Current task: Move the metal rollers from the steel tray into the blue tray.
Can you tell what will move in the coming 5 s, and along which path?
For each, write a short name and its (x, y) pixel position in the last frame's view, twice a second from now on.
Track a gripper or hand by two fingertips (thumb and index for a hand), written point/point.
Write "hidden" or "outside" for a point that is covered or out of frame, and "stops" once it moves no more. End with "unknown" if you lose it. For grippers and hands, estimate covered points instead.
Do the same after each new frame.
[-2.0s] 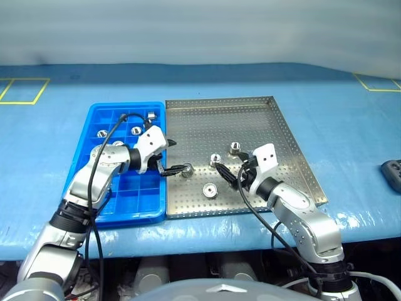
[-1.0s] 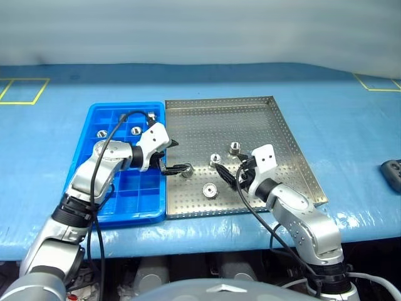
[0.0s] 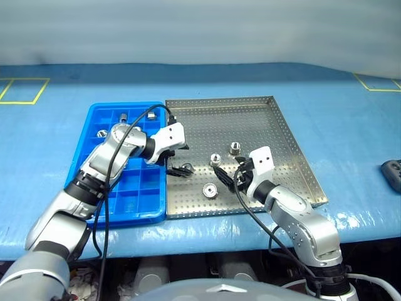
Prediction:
metal roller: (187, 170) (185, 170) (183, 170) (181, 169) (187, 139) (144, 123) (121, 140) (112, 151) hidden hidden (84, 167)
metal roller: (210, 191) (208, 191) (207, 191) (205, 190) (205, 190) (216, 191) (219, 192) (219, 192) (217, 191) (210, 190) (205, 190)
metal roller: hidden hidden hidden hidden hidden (263, 168) (267, 171) (267, 171) (266, 171) hidden (248, 164)
metal roller: (235, 149) (233, 148) (231, 147) (229, 147) (229, 147) hidden (249, 152) (248, 152) (244, 151) (236, 148) (229, 147)
left gripper: (189, 148)/(192, 173) (193, 151)/(189, 174) (193, 158)/(183, 181) (187, 164)/(182, 179) (190, 133)/(192, 147) (138, 118)/(151, 127) (114, 136)/(128, 142) (106, 147)/(119, 150) (133, 132)/(158, 140) (195, 127)/(208, 148) (211, 143)/(218, 164)
right gripper: (213, 166)/(234, 157) (213, 165)/(235, 157) (214, 163)/(236, 156) (214, 161)/(237, 155) (209, 159)/(232, 150) (192, 159)/(212, 144) (181, 168)/(199, 149) (180, 171)/(198, 152) (192, 169)/(212, 152) (211, 167)/(234, 154) (219, 167)/(245, 158)

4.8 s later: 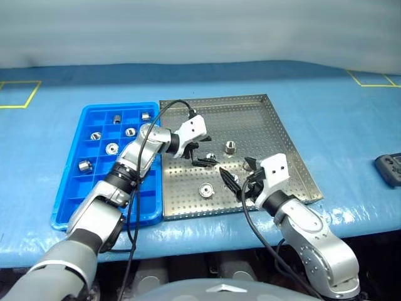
metal roller: (85, 166) (82, 168) (82, 168) hidden hidden (117, 149) (115, 150) (109, 153) (97, 159) (87, 164) (85, 166)
metal roller: (211, 160) (208, 159) (207, 151) (185, 137) (148, 148) (128, 160) (126, 167) (131, 171) hidden hidden hidden
metal roller: (206, 190) (204, 190) (204, 190) (211, 191) (220, 192) (226, 194) (226, 194) (222, 194) (215, 192) (209, 191) (208, 186)
metal roller: (249, 165) (247, 164) (247, 164) (257, 167) (269, 172) (276, 175) (277, 175) (271, 173) (261, 169) (252, 165) (250, 164)
metal roller: (230, 147) (228, 147) (228, 147) hidden (253, 154) (256, 155) (257, 155) (252, 154) (241, 151) (233, 148) (231, 148)
left gripper: (211, 139)/(219, 163) (211, 149)/(216, 165) (210, 144)/(214, 158) (187, 129)/(194, 141) (147, 141)/(160, 150) (124, 153)/(139, 160) (122, 159)/(137, 164) (136, 160)/(154, 171) (175, 157)/(183, 177) (209, 158)/(206, 186) (210, 162)/(206, 185)
right gripper: (219, 167)/(244, 157) (219, 167)/(245, 158) (216, 162)/(242, 151) (202, 157)/(225, 143) (183, 161)/(202, 143) (176, 167)/(192, 146) (177, 167)/(194, 147) (187, 167)/(206, 149) (211, 167)/(234, 154) (231, 169)/(258, 160) (229, 166)/(256, 157)

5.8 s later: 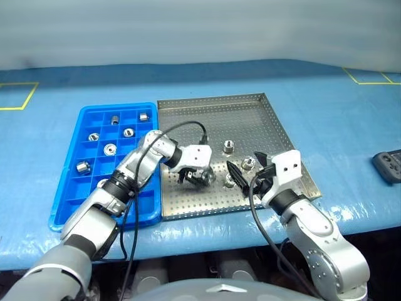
metal roller: (83, 167) hidden (123, 147) (143, 140) (146, 139) (137, 142) (114, 152) (94, 160) (87, 164) stops
metal roller: (103, 185) (116, 179) (138, 168) (156, 162) (159, 162) (149, 163) hidden hidden (106, 183) stops
metal roller: (207, 177) (163, 138) (111, 166) (110, 169) (126, 164) (123, 181) hidden hidden (80, 210) stops
metal roller: (248, 164) hidden (283, 179) (301, 192) (305, 195) (296, 189) hidden hidden (255, 165) (254, 165) (257, 162)
metal roller: (229, 147) hidden (263, 158) (283, 167) (287, 169) (278, 165) (257, 156) (239, 150) (233, 148) stops
metal roller: (230, 181) (239, 185) hidden hidden hidden hidden (242, 185) (239, 184) (234, 182) stops
left gripper: (211, 169)/(208, 184) (160, 130)/(174, 143) (103, 161)/(122, 166) (101, 166)/(120, 170) (118, 160)/(137, 165) (117, 159)/(142, 169) (158, 133)/(181, 148) (193, 139)/(211, 161) (209, 152)/(224, 179) (209, 157)/(223, 184) (206, 152)/(223, 177)
right gripper: (227, 161)/(254, 152) (204, 154)/(226, 140) (169, 170)/(184, 147) (166, 174)/(181, 152) (169, 174)/(185, 153) (176, 172)/(194, 152) (208, 161)/(232, 149) (234, 156)/(258, 151) (245, 157)/(264, 153) (242, 160)/(261, 156) (250, 160)/(264, 156)

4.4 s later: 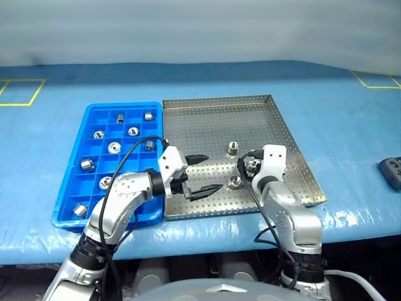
metal roller: (87, 164) (87, 164) (88, 164) (103, 156) (125, 146) (148, 138) (156, 136) (150, 137) (106, 154) (95, 160) (95, 160)
metal roller: (106, 183) (106, 183) (107, 182) hidden (142, 165) (159, 160) (166, 158) (160, 159) (123, 174) (113, 179) (113, 179)
metal roller: (80, 210) (80, 210) (81, 209) hidden hidden (136, 174) (139, 172) hidden hidden (86, 204) (86, 204)
metal roller: (253, 166) (258, 165) (257, 149) (219, 131) (189, 134) (181, 142) (192, 146) (184, 150) hidden (135, 161) (134, 161)
metal roller: (233, 148) (233, 148) (234, 148) hidden (271, 161) (290, 171) (299, 176) (293, 172) hidden (240, 149) (240, 148)
metal roller: (234, 182) (234, 182) (235, 182) (247, 186) hidden (286, 208) (290, 211) (285, 206) (249, 187) (239, 184) (239, 184)
left gripper: (209, 157)/(223, 185) (207, 154)/(223, 180) (200, 140)/(221, 163) (154, 128)/(180, 143) (128, 139)/(159, 150) (121, 144)/(152, 154) (128, 140)/(158, 151) (142, 134)/(170, 147) (173, 138)/(195, 156) (182, 140)/(202, 159) (187, 147)/(207, 168)
right gripper: (241, 159)/(260, 155) (250, 163)/(264, 159) (249, 147)/(263, 144) (212, 132)/(224, 125) (182, 138)/(195, 129) (174, 145)/(187, 136) (184, 148)/(198, 139) (184, 142)/(206, 130) (228, 133)/(252, 127) (230, 142)/(252, 138) (231, 150)/(249, 144)

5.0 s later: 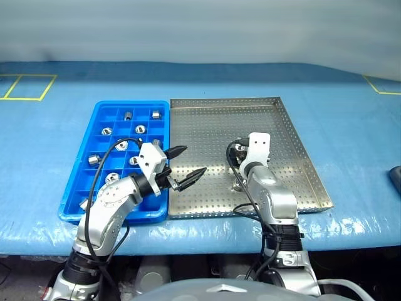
metal roller: (95, 160) (95, 160) (100, 157) (116, 149) (116, 149) (117, 149) (109, 153) (100, 157) (96, 159) stops
metal roller: (113, 179) (113, 179) (117, 177) (131, 170) (131, 170) (132, 169) hidden (117, 176) (114, 178) stops
metal roller: (134, 161) (136, 162) hidden (155, 156) (155, 156) (156, 156) (149, 157) (166, 157) (222, 157) (235, 159) (235, 159)
metal roller: (240, 148) (239, 149) (217, 133) (181, 151) (175, 162) (173, 174) (165, 174) (160, 175) hidden hidden hidden
metal roller: (239, 184) (239, 184) (244, 184) hidden hidden hidden hidden hidden (242, 184) (226, 178) (200, 167)
left gripper: (187, 147)/(207, 168) (188, 146)/(207, 167) (163, 144)/(185, 161) (139, 149)/(166, 165) (143, 149)/(170, 164) (151, 148)/(175, 167) (165, 149)/(187, 171) (181, 156)/(199, 180) (189, 160)/(205, 186) (190, 161)/(206, 188) (190, 163)/(206, 189)
right gripper: (231, 150)/(249, 144) (232, 150)/(246, 145) (210, 136)/(224, 129) (176, 157)/(188, 147) (170, 169)/(182, 157) (167, 177)/(180, 157) (190, 172)/(211, 157) (216, 177)/(241, 168) (225, 181)/(248, 174) stops
hand on the right: outside outside outside outside outside (382, 203)/(369, 196) (202, 129)/(197, 124) (169, 158)/(161, 153) (222, 157)/(219, 151) (222, 167)/(216, 158) (204, 175)/(192, 166)

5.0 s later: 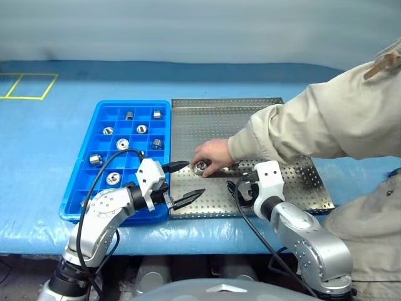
metal roller: (95, 159) (95, 159) (95, 159) (95, 159) (96, 159) (107, 154) (122, 147) (134, 143) (138, 142) (130, 145) (108, 153)
metal roller: (113, 179) (113, 179) (113, 179) (113, 179) (114, 178) hidden (135, 168) (146, 164) (150, 163) (144, 166) (126, 174)
metal roller: (86, 204) (86, 204) (86, 204) (86, 204) (87, 204) hidden hidden (120, 181) (124, 180) (125, 179) hidden
metal roller: (235, 159) (235, 159) (235, 159) (236, 159) (230, 159) (206, 136) (174, 148) (163, 171) (165, 182) (154, 191) (140, 199)
metal roller: hidden hidden hidden hidden (156, 177) (163, 174) (172, 172) hidden hidden hidden hidden
metal roller: (200, 167) (200, 168) (199, 169) (199, 169) (200, 169) (205, 169) hidden (229, 173) (232, 174) (226, 173) (210, 171)
left gripper: (190, 163)/(206, 189) (188, 162)/(204, 188) (185, 160)/(201, 186) (185, 160)/(202, 185) (182, 162)/(198, 186) (147, 152)/(172, 170) (123, 162)/(151, 176) (122, 171)/(149, 187) (125, 168)/(152, 185) (142, 160)/(165, 180) (174, 148)/(188, 173)
right gripper: (227, 181)/(249, 174) (228, 173)/(250, 165) (230, 162)/(250, 155) (226, 159)/(245, 151) (224, 162)/(237, 155) (199, 139)/(212, 131) (168, 153)/(180, 142) (156, 176)/(169, 164) (154, 184)/(171, 169) (167, 172)/(188, 160) (197, 169)/(222, 160)

